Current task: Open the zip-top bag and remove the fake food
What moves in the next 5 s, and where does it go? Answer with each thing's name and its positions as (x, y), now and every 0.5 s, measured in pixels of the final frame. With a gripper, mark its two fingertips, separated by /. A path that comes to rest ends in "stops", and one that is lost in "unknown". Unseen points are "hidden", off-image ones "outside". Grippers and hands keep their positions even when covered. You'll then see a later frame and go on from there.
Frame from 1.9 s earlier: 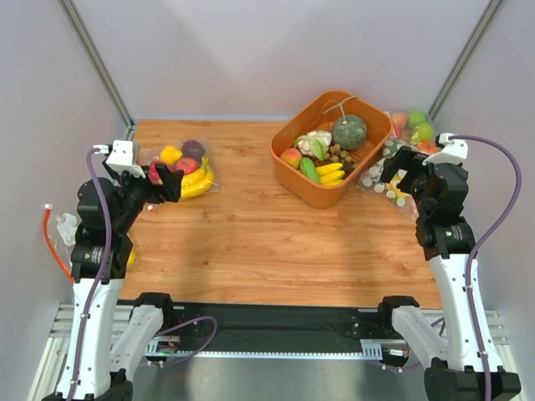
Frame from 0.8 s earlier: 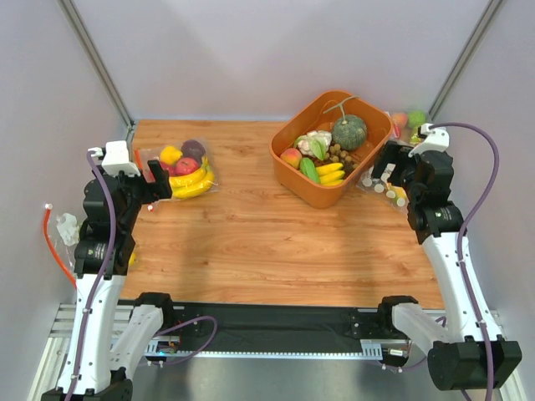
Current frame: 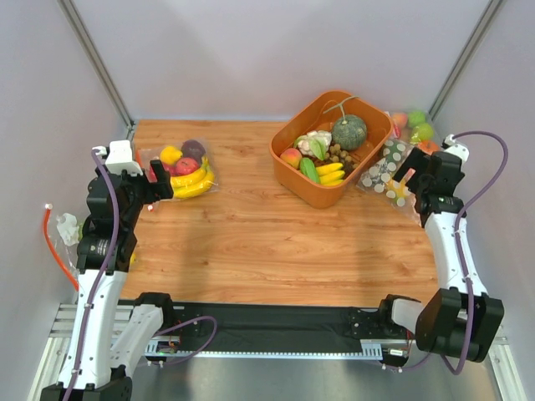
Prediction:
polka-dot zip-top bag: (395, 177) (395, 177) (396, 177) (399, 178) (412, 190) (389, 196) (358, 205) (316, 226) (290, 232) (279, 233) (288, 241)
yellow-green fake mango: (400, 186) (400, 186) (400, 184) (401, 181) (417, 193) (397, 199) (367, 206) (323, 224) (297, 231) (285, 232) (292, 241)
dark green fake cucumber: (385, 163) (385, 163) (385, 164) (385, 165) (394, 191) (376, 200) (344, 212) (303, 234) (280, 239) (266, 243) (262, 247)
robot's left gripper: (135, 175)/(168, 172) (135, 175)/(169, 173) (136, 176)/(169, 173) (135, 176)/(168, 173) (136, 176)/(167, 174) (162, 175)/(190, 179) (211, 195)/(237, 207) (253, 210)/(275, 229) (251, 226)/(273, 246) (258, 229)/(274, 242) (260, 241)/(260, 241)
robot's right gripper: (402, 171)/(430, 186) (397, 181)/(421, 195) (389, 194)/(408, 206) (398, 200)/(398, 200) (419, 176)/(419, 176) (399, 184)/(399, 184) (365, 192)/(365, 192) (321, 212)/(321, 212) (288, 216)/(288, 216) (281, 218)/(281, 218) (288, 204)/(307, 190)

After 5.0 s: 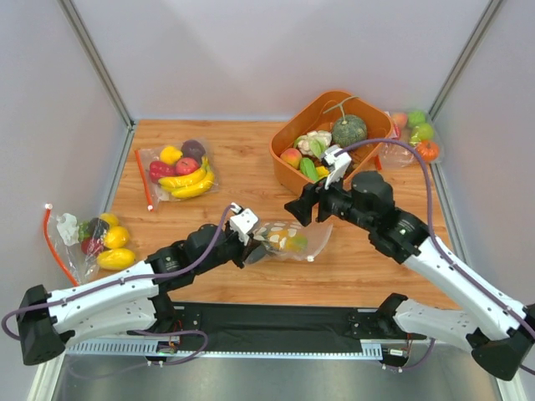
polka-dot zip-top bag: (288, 241) (282, 240) (279, 240) (276, 242) (270, 243) (287, 263) (289, 265) (288, 261) (288, 256) stops
fake peach: hidden hidden hidden hidden hidden (309, 280) (306, 280) (306, 274) (308, 264) stops
yellow-green fake mango: (292, 241) (289, 239) (286, 241) (282, 240) (279, 240) (286, 259) (285, 260) (283, 255) (282, 249) stops
dark green fake cucumber: (262, 247) (258, 247) (255, 249) (253, 250) (251, 251) (270, 279) (271, 281) (270, 276) (273, 271) stops
robot's left gripper: (261, 242)/(261, 242) (259, 237)/(259, 237) (257, 236)/(257, 236) (254, 237)/(254, 237) (251, 237)/(251, 237) (233, 210)/(248, 228) (262, 196)/(272, 221) (268, 216)/(273, 239) (273, 230)/(273, 230) stops
robot's right gripper: (285, 205)/(304, 192) (308, 235)/(323, 207) (305, 251)/(313, 221) (307, 256)/(313, 225) (295, 248)/(295, 247) (283, 241)/(283, 241) (275, 233)/(275, 233) (270, 230)/(270, 229) (278, 231)/(280, 224) (280, 227)/(283, 214) (273, 222)/(274, 212)

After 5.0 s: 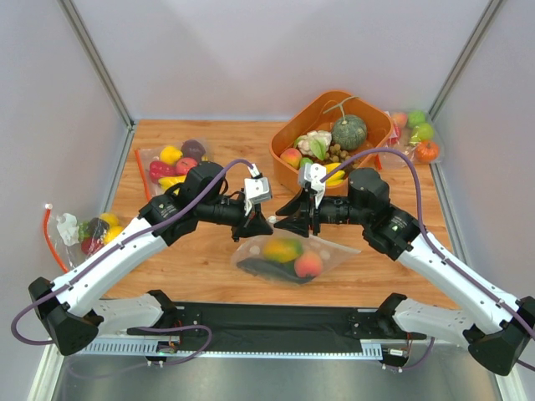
polka-dot zip-top bag: (288, 256) (289, 256) (289, 256) (289, 256) (286, 252) (281, 247) (277, 239) (269, 226) (253, 215) (240, 207) (259, 227)
fake peach: (308, 265) (308, 266) (308, 267) (308, 266) (308, 259) (305, 252) (296, 251) (287, 243) (272, 231) (257, 222) (269, 241)
yellow-green fake mango: (283, 250) (283, 250) (283, 250) (283, 249) (280, 246) (276, 243) (272, 235) (266, 224) (253, 214) (234, 204) (252, 215)
dark green fake cucumber: (273, 271) (273, 271) (273, 271) (273, 270) (274, 268) (272, 266) (265, 256) (257, 243) (247, 235) (228, 221) (249, 232)
robot's left gripper: (273, 232)/(273, 232) (274, 233)/(274, 233) (273, 232)/(273, 232) (273, 231)/(273, 231) (272, 222)/(272, 222) (268, 218)/(268, 218) (263, 212)/(263, 212) (249, 197)/(249, 197) (222, 183)/(222, 183) (213, 179)/(213, 179) (244, 195)/(244, 195)
robot's right gripper: (273, 223)/(275, 213) (271, 220)/(271, 214) (271, 221)/(271, 217) (270, 222)/(270, 220) (271, 216)/(271, 215) (273, 213)/(273, 212) (276, 213)/(277, 211) (282, 215)/(283, 214) (287, 217)/(287, 215) (286, 221)/(290, 214) (279, 211)/(287, 195)

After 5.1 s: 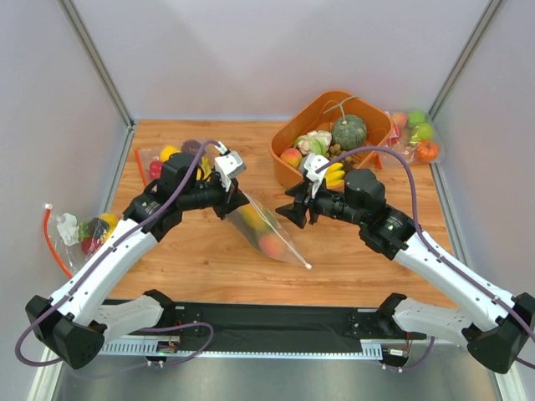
polka-dot zip-top bag: (262, 231) (262, 233) (262, 234) (262, 234) (262, 232) (264, 224) (268, 217) (272, 217) (271, 217) stops
fake peach: (272, 245) (271, 249) (271, 250) (271, 250) (272, 248) (277, 240) (279, 233) (277, 232) (276, 234) (273, 235) (273, 238)
yellow-green fake mango: (256, 217) (253, 220) (252, 221) (252, 221) (252, 222) (253, 217) (258, 209) (265, 207) (263, 207) (265, 208) (267, 208)
dark green fake cucumber: (252, 234) (253, 236) (253, 236) (253, 236) (253, 236) (250, 232) (254, 226) (262, 224) (260, 224) (262, 225) (265, 226)
robot's left gripper: (250, 200)/(250, 200) (253, 203)/(253, 203) (253, 204)/(253, 204) (253, 204)/(253, 204) (253, 204)/(253, 204) (249, 200)/(250, 202) (232, 180)/(245, 192) (251, 187)/(264, 198) (250, 183)/(265, 193) (249, 185)/(261, 191) (261, 191)/(261, 191)
robot's right gripper: (275, 208)/(284, 193) (268, 212)/(275, 198) (262, 216)/(270, 203) (260, 215)/(268, 202) (255, 217)/(262, 207) (258, 210)/(258, 210) (268, 189)/(268, 189) (266, 187)/(266, 187) (263, 191)/(263, 191) stops

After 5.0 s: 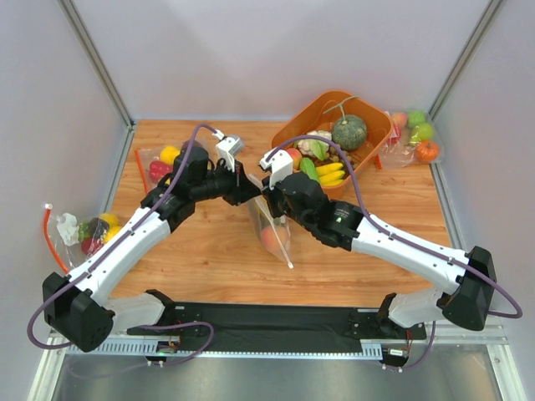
polka-dot zip-top bag: (270, 221) (274, 215) (277, 212) (278, 216) (278, 219) (279, 217) (278, 219) (280, 224) (281, 226) (281, 228) (285, 231)
fake peach: (273, 238) (281, 234) (285, 231) (286, 237) (284, 240) (287, 237) (287, 239) (285, 238) hidden hidden hidden
yellow-green fake mango: (267, 208) (273, 206) (272, 206) (276, 207) (275, 209) (273, 208) (273, 210) (273, 210) (272, 212) (271, 213) (279, 218)
dark green fake cucumber: (265, 226) (269, 224) (270, 223) (275, 227) (275, 229) (274, 226) (273, 228) (275, 233) (276, 237) (277, 240) (285, 242)
robot's left gripper: (261, 191)/(261, 191) (253, 190)/(253, 190) (252, 196)/(252, 196) (254, 197)/(254, 197) (255, 197)/(255, 197) (256, 198)/(256, 198) (260, 202)/(260, 202) (263, 207)/(263, 207) stops
robot's right gripper: (264, 192)/(264, 192) (282, 180)/(282, 180) (294, 180)/(294, 180) (282, 194)/(290, 188) (256, 217)/(261, 210) (264, 208)/(270, 205) (279, 222)/(285, 218) (270, 238)/(291, 225) (269, 243)/(291, 229) (271, 247)/(289, 236) (278, 237)/(296, 226)

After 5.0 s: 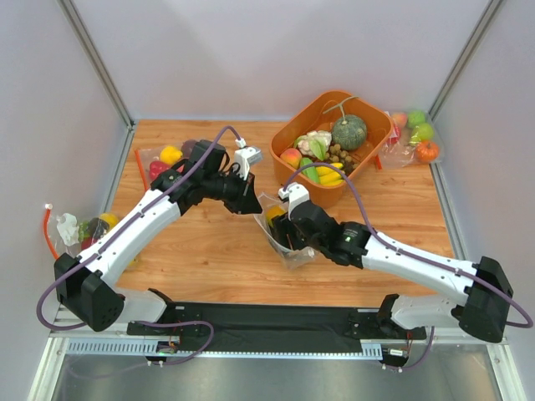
fake peach: hidden (286, 222) (282, 213) (319, 171) (332, 155) (329, 168) (326, 180) stops
robot's right gripper: (278, 238)/(296, 228) (272, 220)/(292, 212) (273, 208)/(292, 200) (309, 171)/(331, 167) (328, 140)/(347, 141) (322, 138)/(347, 138) (306, 147)/(332, 141) (267, 211)/(283, 194) (268, 226)/(283, 215) (270, 228)/(287, 217) (270, 218)/(291, 206)

